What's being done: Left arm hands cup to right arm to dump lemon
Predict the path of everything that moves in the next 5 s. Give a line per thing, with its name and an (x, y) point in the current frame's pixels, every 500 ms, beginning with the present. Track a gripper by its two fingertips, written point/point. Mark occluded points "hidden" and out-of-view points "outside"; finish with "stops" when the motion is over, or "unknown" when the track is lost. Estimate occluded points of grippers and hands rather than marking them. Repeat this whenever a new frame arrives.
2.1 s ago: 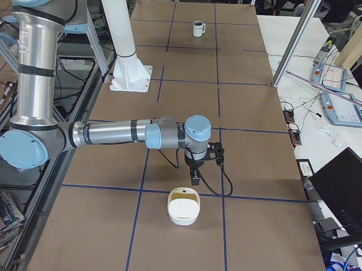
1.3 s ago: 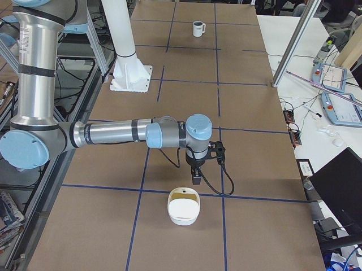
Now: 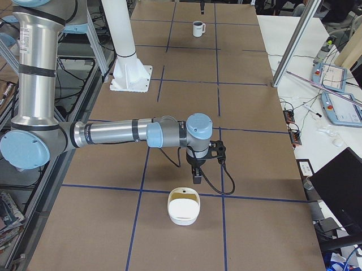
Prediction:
white mug: (199, 29) (199, 29) (199, 29) (200, 28) (203, 25) (207, 22) (212, 28) (215, 36) (213, 45) (211, 51) (209, 55)
robot's left gripper: (202, 11)/(202, 16) (200, 19)/(199, 24) (197, 22)/(197, 27) (196, 25)/(196, 26) (197, 20)/(197, 20) (204, 18)/(204, 18) (212, 21)/(212, 21) (213, 31)/(213, 31) (208, 41)/(209, 41) (208, 47)/(208, 47) (206, 50)/(206, 50)
robot's right gripper: (194, 162)/(196, 181) (194, 163)/(196, 181) (194, 163)/(196, 181) (194, 163)/(196, 181) (197, 160)/(200, 178) (211, 149)/(219, 166) (225, 128)/(238, 139) (223, 98)/(237, 106) (214, 74)/(226, 80) (202, 57)/(212, 64) (198, 55)/(208, 61)

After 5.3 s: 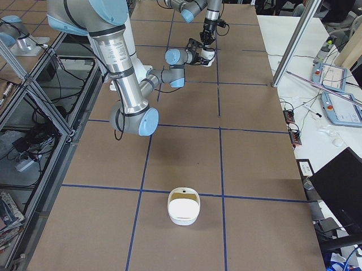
white mug: (208, 57) (206, 57) (204, 59) (202, 62) (202, 64) (211, 70) (222, 87) (222, 111) (208, 138) (196, 160) (187, 170)
lemon slice: hidden hidden hidden hidden hidden hidden hidden hidden hidden (192, 160) (183, 169)
robot's left gripper: (204, 52)/(204, 52) (201, 52)/(202, 53) (200, 52)/(201, 52) (199, 46)/(203, 48) (203, 39)/(210, 43) (207, 39)/(210, 44) (209, 30)/(208, 35) (208, 26)/(206, 32) stops
robot's right gripper: (199, 55)/(209, 61) (199, 55)/(209, 61) (199, 55)/(209, 61) (199, 55)/(207, 61) (199, 56)/(208, 62) (209, 62)/(217, 69) (222, 78)/(228, 87) (223, 100)/(229, 111) (207, 123)/(212, 137) (194, 152)/(196, 169) (186, 162)/(186, 180)

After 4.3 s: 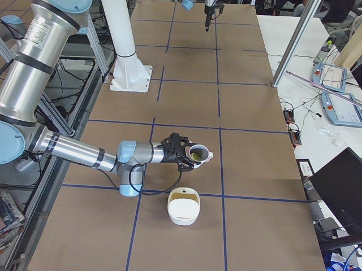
white mug: (199, 156) (188, 169) (188, 168) (188, 166) (187, 166) (187, 165) (186, 166) stops
lemon slice: (195, 157) (185, 168) hidden hidden hidden (187, 180) hidden hidden hidden (184, 184) hidden
robot's right gripper: (198, 145)/(201, 161) (187, 162)/(188, 180) (188, 163)/(186, 178) (190, 166)/(186, 178) (188, 172)/(184, 179) (187, 174)/(183, 177) (186, 177)/(182, 177) (186, 178)/(183, 176) stops

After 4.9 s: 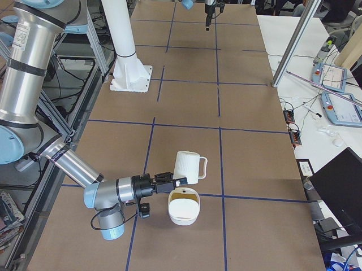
white mug: (188, 168) (188, 168) (188, 168) (187, 168) (186, 168) (186, 168) (186, 168) (186, 167) (186, 169) (185, 173) (184, 178)
robot's right gripper: (188, 180)/(185, 175) (188, 180)/(185, 175) (188, 180)/(185, 175) (187, 182)/(184, 175) (186, 182)/(183, 173) (185, 184)/(182, 173) (185, 182)/(182, 173) (186, 178)/(185, 177) (185, 173)/(184, 180) (185, 172)/(184, 186) (183, 172)/(184, 191)

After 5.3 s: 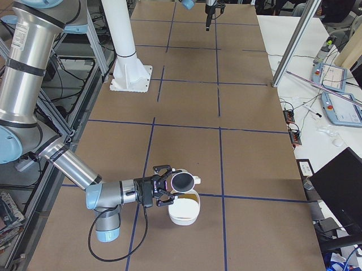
white mug: (183, 181) (197, 171) (211, 160) (224, 147) (225, 123) (225, 98) (220, 79) (211, 69) (209, 67) (207, 64) (207, 63)
robot's left gripper: (209, 27)/(207, 33) (209, 26)/(207, 32) (209, 27)/(207, 33) (209, 28)/(207, 33) (210, 28)/(208, 33) (212, 28)/(210, 34) (214, 31)/(214, 36) (215, 33)/(216, 38) (210, 41)/(212, 45) (208, 46)/(210, 50) (207, 48)/(210, 52)
robot's right gripper: (183, 172)/(185, 192) (194, 162)/(197, 181) (209, 151)/(215, 169) (220, 137)/(229, 151) (229, 110)/(240, 121) (230, 90)/(239, 98) (217, 68)/(224, 75) (207, 61)/(213, 67) (205, 58)/(211, 63) (204, 56)/(210, 61) (204, 55)/(210, 60)

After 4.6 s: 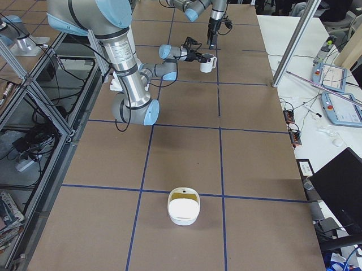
white mug: (207, 63) (207, 63) (207, 62) (206, 62) (205, 62) (204, 62) (205, 61) (209, 59) (215, 56) (218, 50) (214, 37)
robot's left gripper: (208, 46)/(210, 51) (207, 50)/(209, 53) (206, 53)/(208, 56) (206, 54)/(208, 56) (206, 55)/(207, 57) (206, 56)/(207, 57) (206, 56)/(206, 57) (206, 57)/(207, 57) (211, 56)/(211, 56) (221, 43)/(222, 44) (223, 28)/(223, 28)

